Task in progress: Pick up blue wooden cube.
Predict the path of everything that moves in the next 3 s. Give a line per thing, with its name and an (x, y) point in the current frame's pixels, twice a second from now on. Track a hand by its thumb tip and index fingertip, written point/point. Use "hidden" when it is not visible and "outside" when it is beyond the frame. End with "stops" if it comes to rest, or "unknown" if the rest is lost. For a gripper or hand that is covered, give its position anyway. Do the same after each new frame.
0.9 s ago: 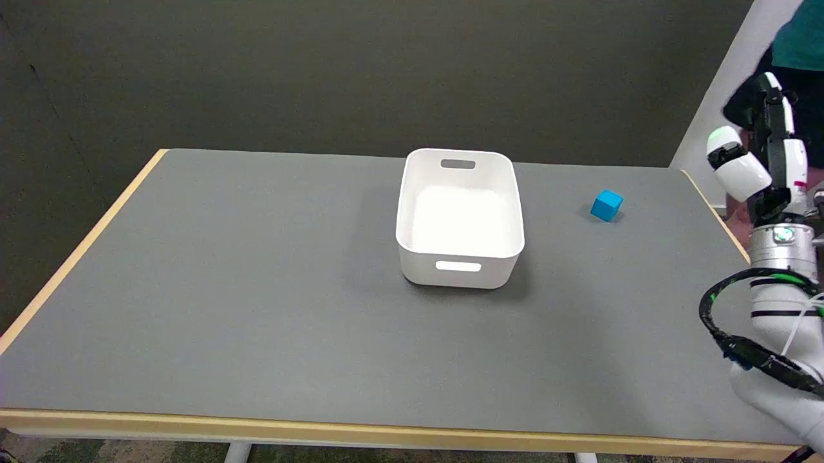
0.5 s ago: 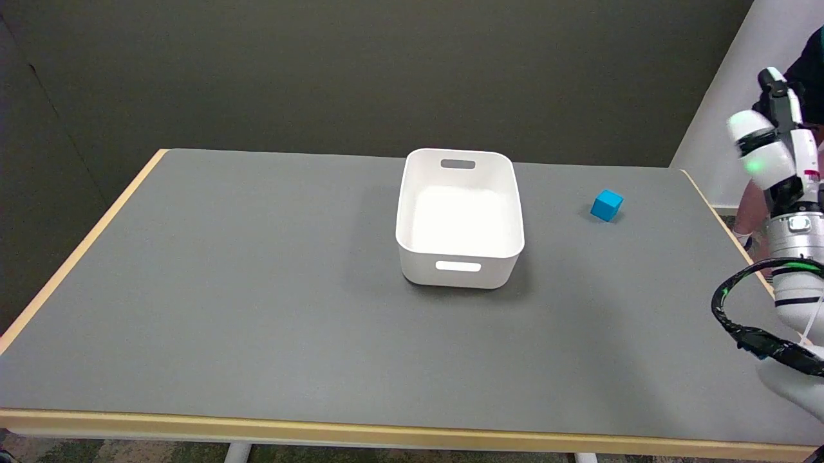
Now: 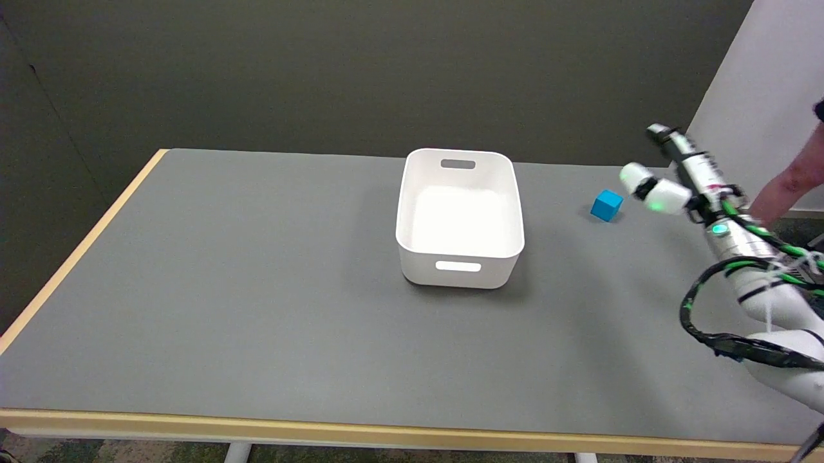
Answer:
blue wooden cube: (606, 205) (606, 205) (606, 205) (607, 203) (603, 191) (577, 157) (545, 132)
white five-fingered robot hand: (627, 172)/(650, 130) (593, 209)/(616, 176) (593, 213)/(617, 183) (602, 214)/(617, 189) (596, 203)/(616, 183) (570, 170)/(591, 146) (543, 150)/(561, 120)

